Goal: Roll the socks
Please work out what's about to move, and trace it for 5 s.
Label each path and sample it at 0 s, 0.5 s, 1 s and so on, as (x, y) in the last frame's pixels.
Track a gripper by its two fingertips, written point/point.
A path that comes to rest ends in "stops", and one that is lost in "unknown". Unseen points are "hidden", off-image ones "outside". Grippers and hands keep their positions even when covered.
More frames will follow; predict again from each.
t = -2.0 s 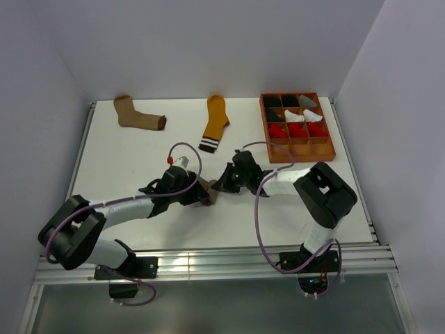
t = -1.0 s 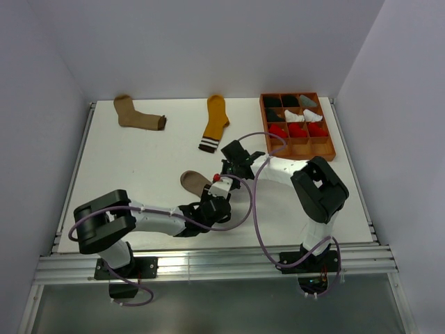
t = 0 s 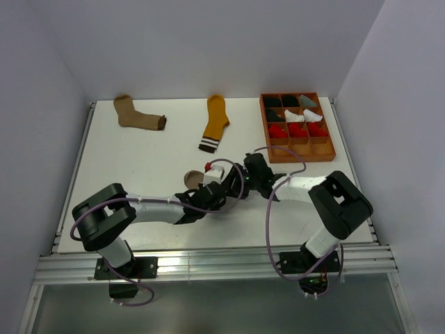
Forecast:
taupe sock: (205, 186) (209, 188) (213, 190) (214, 191) (213, 190) (211, 188) (208, 187) (208, 187) (213, 189) stops
robot's left gripper: (217, 199)/(218, 200) (219, 202)/(219, 202) (221, 202)/(221, 202) (220, 201)/(220, 201) (202, 202)/(215, 199) (208, 193)/(225, 197) (214, 193)/(228, 198) (217, 195)/(217, 195) stops
robot's right gripper: (218, 188)/(226, 193) (225, 189)/(232, 195) (224, 190)/(229, 195) (223, 190)/(223, 190) (221, 184)/(221, 184) (221, 185)/(221, 185) (221, 186)/(221, 186) (219, 186)/(219, 186) (220, 182)/(229, 188) (218, 187)/(225, 192) (221, 188)/(221, 188)

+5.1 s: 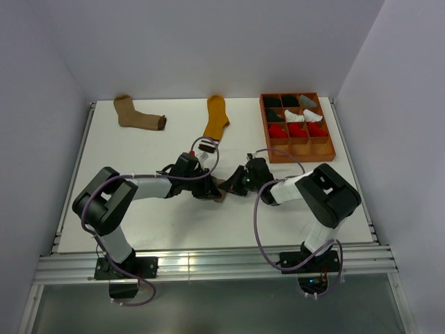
robot's left gripper: (217, 197)/(220, 196) (204, 191)/(218, 192) (211, 195)/(225, 201) (214, 189)/(227, 195) (216, 190)/(228, 195) (216, 191)/(220, 192) (218, 195)/(222, 196) (216, 195)/(219, 195) (216, 197)/(218, 196) (209, 196)/(217, 194) (201, 198)/(217, 200)

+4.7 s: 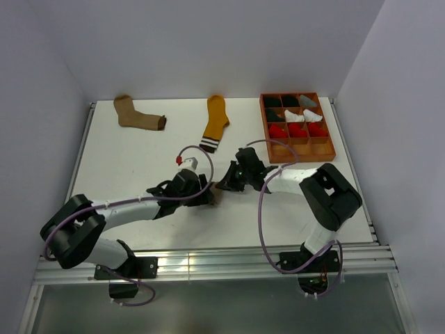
robot's left gripper: (200, 197)/(213, 196) (207, 195)/(223, 200) (211, 196)/(220, 199) (214, 196)/(215, 196) (213, 196)/(214, 195) (212, 197)/(212, 196) (208, 197)/(214, 194) (199, 196)/(214, 197) (205, 193)/(220, 197) (207, 196)/(212, 198) (207, 196)/(212, 197)
robot's right gripper: (219, 187)/(219, 187) (221, 188)/(221, 188) (219, 188)/(219, 188) (216, 186)/(222, 189) (215, 181)/(224, 186) (212, 183)/(219, 189) (215, 186)/(215, 186) (216, 184)/(217, 185) (215, 186)/(216, 186) (213, 186)/(215, 186) (208, 187)/(219, 192)

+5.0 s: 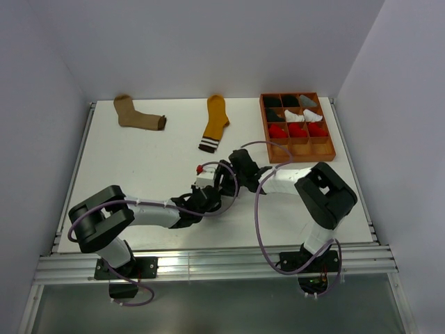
taupe sock: hidden hidden hidden (249, 166) (292, 152) (319, 145) stops
robot's left gripper: (207, 196)/(212, 197) (206, 196)/(211, 197) (201, 194)/(216, 197) (165, 163)/(187, 158) (127, 169)/(150, 159) (123, 171)/(146, 162) stops
robot's right gripper: (207, 187)/(218, 193) (204, 188)/(210, 191) (209, 189)/(211, 189) (250, 149)/(253, 150) (314, 125)/(316, 127) (323, 140)/(326, 142) (319, 147)/(322, 149) (317, 149)/(320, 151) (314, 147)/(322, 153) (323, 135)/(330, 140) (324, 144)/(326, 146)

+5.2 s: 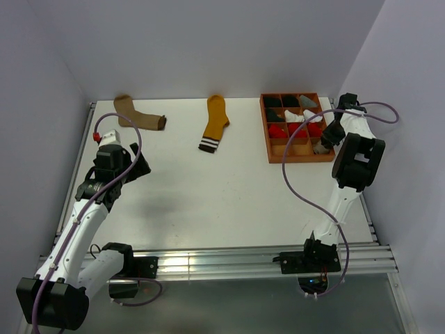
mustard sock with striped cuff: (215, 124) (215, 124) (215, 124) (215, 124) (211, 148) (206, 180) (206, 182) (211, 178) (215, 174) stops
robot's left gripper: (123, 172)/(146, 163) (120, 170)/(143, 161) (105, 168)/(129, 157) stops
robot's right gripper: (324, 145)/(326, 147) (317, 125)/(325, 132) (241, 129)/(250, 130) (206, 142)/(213, 140) (203, 152)/(210, 151) (191, 205)/(199, 202) (194, 169)/(199, 167) (208, 169)/(213, 167) (205, 172)/(214, 166) (199, 209)/(207, 200) (199, 208)/(205, 200)

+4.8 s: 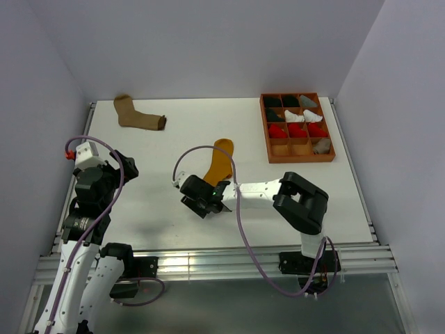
mustard sock with striped cuff: (216, 172) (215, 172) (214, 174) (207, 177) (208, 175) (209, 173) (209, 173) stops
robot's left gripper: (108, 170)/(131, 159) (109, 170)/(132, 159) (129, 172)/(149, 162) (151, 193)/(168, 183) (165, 205)/(176, 198) (172, 204)/(182, 199) (177, 200)/(186, 196) (183, 194)/(190, 191) (189, 191)/(195, 189) (192, 190)/(196, 188) (181, 199)/(194, 192)
robot's right gripper: (200, 210)/(206, 201) (198, 205)/(202, 199) (194, 206)/(194, 206) (189, 207)/(189, 207) (190, 199)/(190, 199) (193, 198)/(193, 198) (195, 199)/(195, 199) (196, 199)/(196, 199) (196, 195)/(201, 195) (202, 196)/(202, 196) (202, 196)/(202, 196)

